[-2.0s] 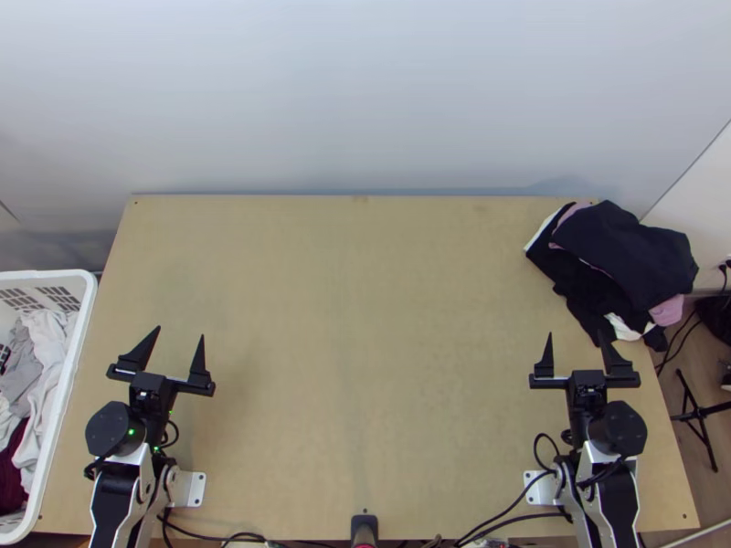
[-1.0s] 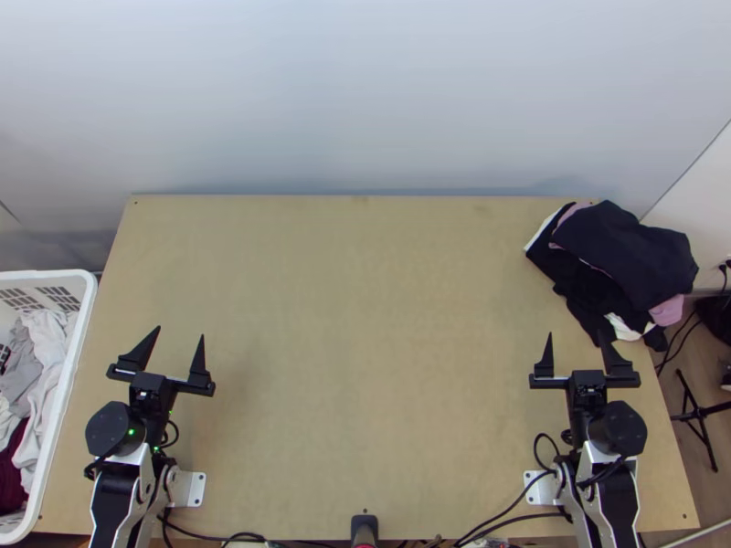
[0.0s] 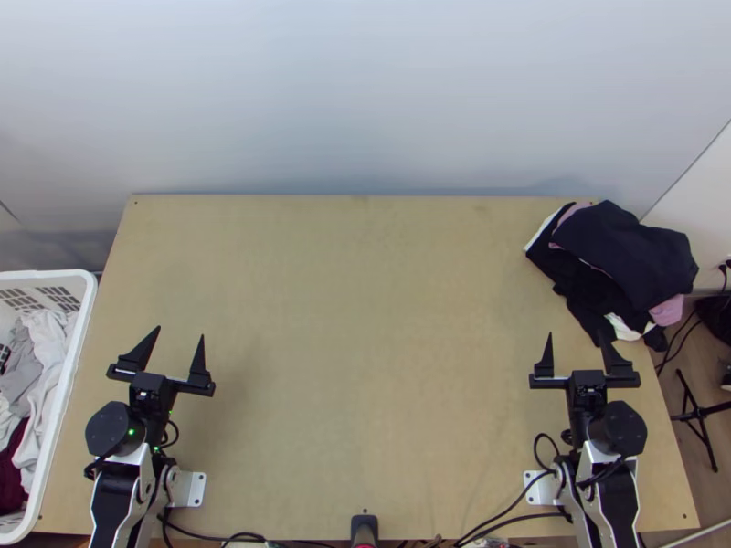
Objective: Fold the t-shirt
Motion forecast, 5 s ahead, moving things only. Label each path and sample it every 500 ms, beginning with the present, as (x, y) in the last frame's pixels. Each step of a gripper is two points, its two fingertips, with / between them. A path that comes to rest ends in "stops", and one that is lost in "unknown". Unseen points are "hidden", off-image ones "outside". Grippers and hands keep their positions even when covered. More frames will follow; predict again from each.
robot's left gripper: (167, 329)/(211, 340) (167, 329)/(211, 340) (167, 329)/(211, 340) (169, 329)/(212, 340) (169, 329)/(213, 340) (159, 320)/(206, 332) (39, 299)/(93, 290) outside/(34, 369) (5, 417)/(43, 412) (9, 434)/(42, 428) (23, 436)/(38, 433)
robot's right gripper: (547, 332)/(599, 329) (547, 332)/(599, 329) (547, 332)/(599, 329) (547, 332)/(598, 329) (530, 337)/(576, 330) (546, 330)/(596, 323) (562, 273)/(618, 271) (565, 243)/(625, 238) (561, 244)/(623, 236) (554, 241)/(614, 235) (556, 239)/(616, 233)

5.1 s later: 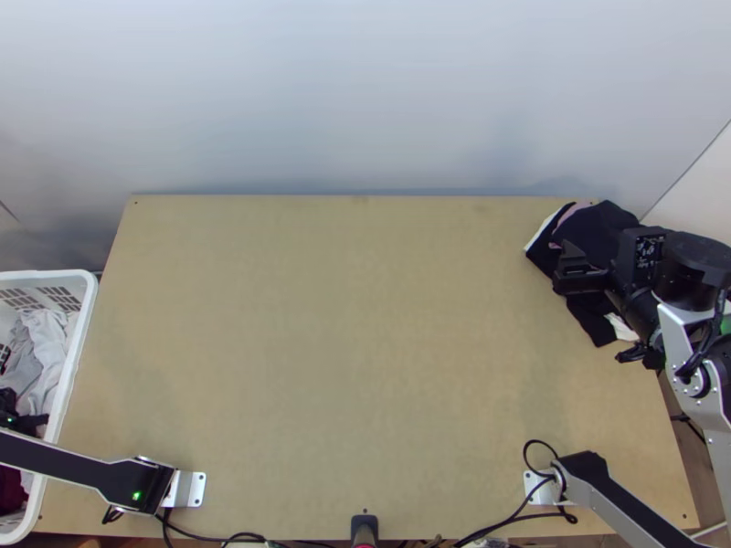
white t-shirt: (40, 382) (39, 382) (30, 374) (117, 366) (208, 355) (299, 342) (308, 340) stops
robot's left gripper: (29, 438)/(39, 435) (33, 428)/(33, 428) outside (123, 280)/(123, 280) (289, 301)/(289, 301) (431, 282)/(441, 298) (384, 217)/(409, 250) (208, 252)/(238, 280) (157, 304)/(190, 330) (128, 320)/(165, 344) (121, 341)/(160, 363)
robot's right gripper: (556, 239)/(616, 233) (558, 242)/(619, 235) (562, 237)/(623, 233) (582, 259)/(643, 259) (617, 314)/(681, 322) (655, 355)/(725, 375) (646, 353)/(712, 370) (550, 324)/(600, 321) (436, 330)/(472, 306) (373, 338)/(403, 307) (322, 340)/(349, 307)

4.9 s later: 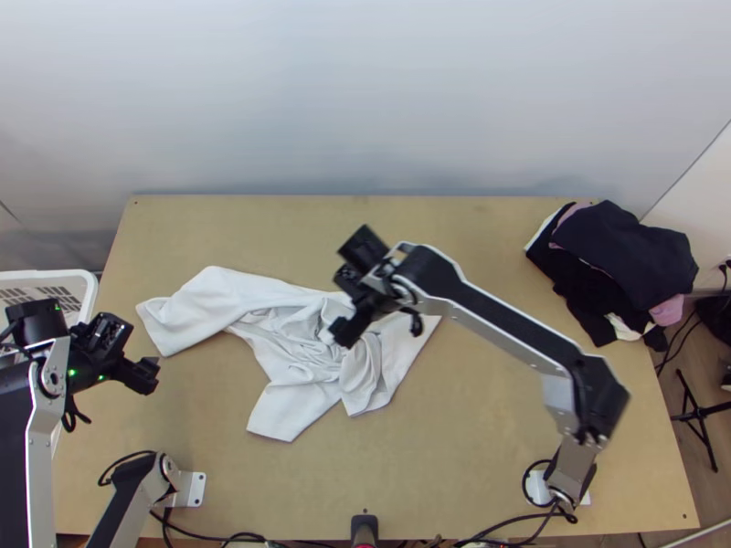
white t-shirt: (308, 340) (308, 340) (308, 340) (308, 340) (308, 340) (311, 337) (326, 332) (349, 326) (371, 320) stops
robot's left gripper: (123, 339)/(161, 362) (119, 346)/(159, 367) (121, 346)/(160, 367) (121, 346)/(160, 367) (121, 341)/(160, 361) (132, 330)/(169, 352) (163, 307)/(195, 332) (204, 288)/(232, 316) (249, 286)/(270, 317) (294, 284)/(311, 313) (317, 294)/(319, 297)
robot's right gripper: (330, 338)/(358, 305) (324, 342)/(351, 310) (331, 336)/(355, 308) (326, 338)/(350, 310) (328, 336)/(342, 320) (331, 298)/(331, 298) (419, 243)/(419, 242) (479, 228)/(479, 228) (511, 239)/(511, 239) stops

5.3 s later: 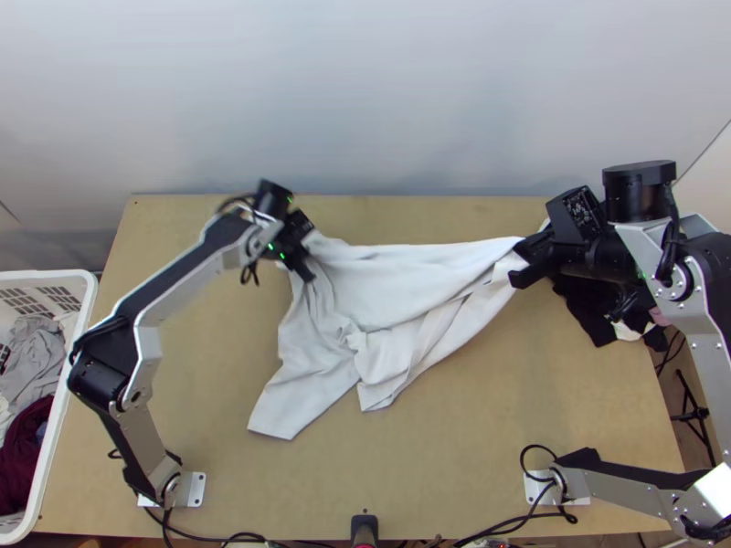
white t-shirt: (377, 316) (355, 304) (333, 291) (363, 315) (387, 344) (395, 361) stops
robot's left gripper: (304, 254)/(306, 257) (257, 195)/(260, 198) (254, 211)/(258, 214) (347, 280)/(349, 285) (431, 360)/(432, 375) (463, 356)/(465, 412) (358, 290)/(369, 335) (283, 274)/(302, 311) (228, 271)/(255, 304) (199, 287)/(230, 317) (191, 294)/(223, 322)
robot's right gripper: (509, 245)/(509, 244) (503, 241)/(504, 241) (479, 280)/(480, 280) (494, 283)/(500, 281) (511, 262)/(525, 260) (507, 264)/(543, 261) (494, 321)/(531, 301) (453, 389)/(473, 348) (387, 418)/(397, 374) (347, 438)/(358, 394) (332, 438)/(344, 399)

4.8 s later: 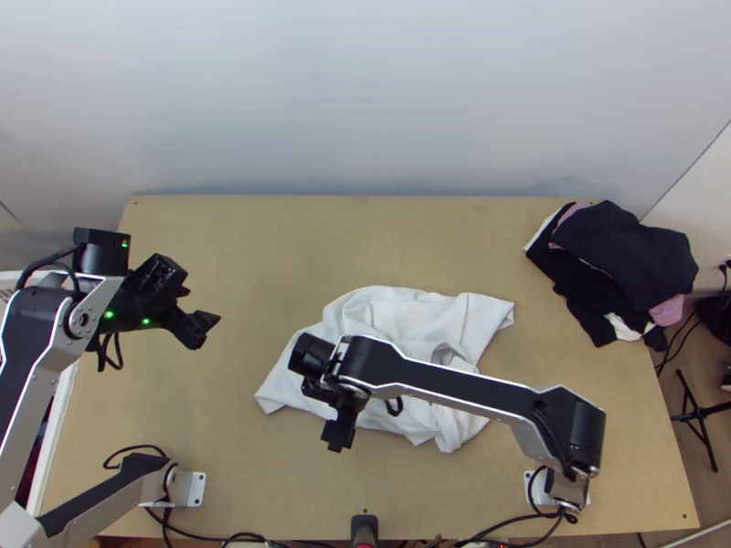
white t-shirt: (396, 364) (396, 364) (396, 364) (396, 364) (397, 364) (399, 363) (411, 359) (433, 352) (452, 346) (455, 344) (458, 342)
robot's left gripper: (191, 293)/(223, 321) (189, 295)/(221, 323) (186, 298)/(218, 325) (185, 299)/(217, 326) (185, 300)/(217, 327) (190, 301)/(221, 329) (228, 286)/(253, 317) (304, 291)/(320, 325) (337, 323)/(346, 361) (320, 337)/(336, 369) (320, 340)/(341, 363)
robot's right gripper: (334, 437)/(346, 397) (335, 443)/(347, 404) (337, 437)/(348, 401) (334, 430)/(343, 403) (337, 419)/(337, 417) (343, 396)/(343, 396) (401, 346)/(401, 346) (491, 269)/(491, 269) (538, 246)/(538, 246) (554, 233)/(554, 233) (555, 227)/(555, 227)

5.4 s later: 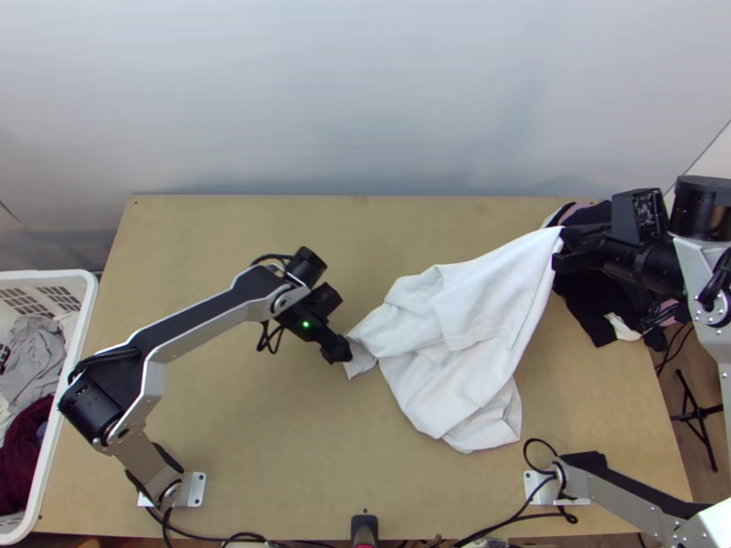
white t-shirt: (460, 340) (448, 309) (435, 278) (421, 260) (399, 296) (378, 331) (365, 354) (364, 359) stops
robot's left gripper: (330, 342)/(351, 363) (353, 362)/(356, 366) (319, 292)/(319, 292) (205, 192)/(205, 192) (157, 161)/(157, 161) (273, 356)/(274, 356) (266, 459)/(266, 475) (264, 411)/(268, 453) (257, 377)/(265, 414) (258, 386)/(265, 422) (265, 400)/(266, 410)
robot's right gripper: (555, 228)/(555, 228) (550, 226)/(550, 226) (550, 189)/(550, 189) (597, 109)/(597, 109) (567, 116)/(567, 116) (498, 250)/(498, 250) (491, 321)/(491, 321) (491, 326)/(491, 326) (481, 315)/(481, 315) (478, 308)/(478, 308) (479, 304)/(479, 304)

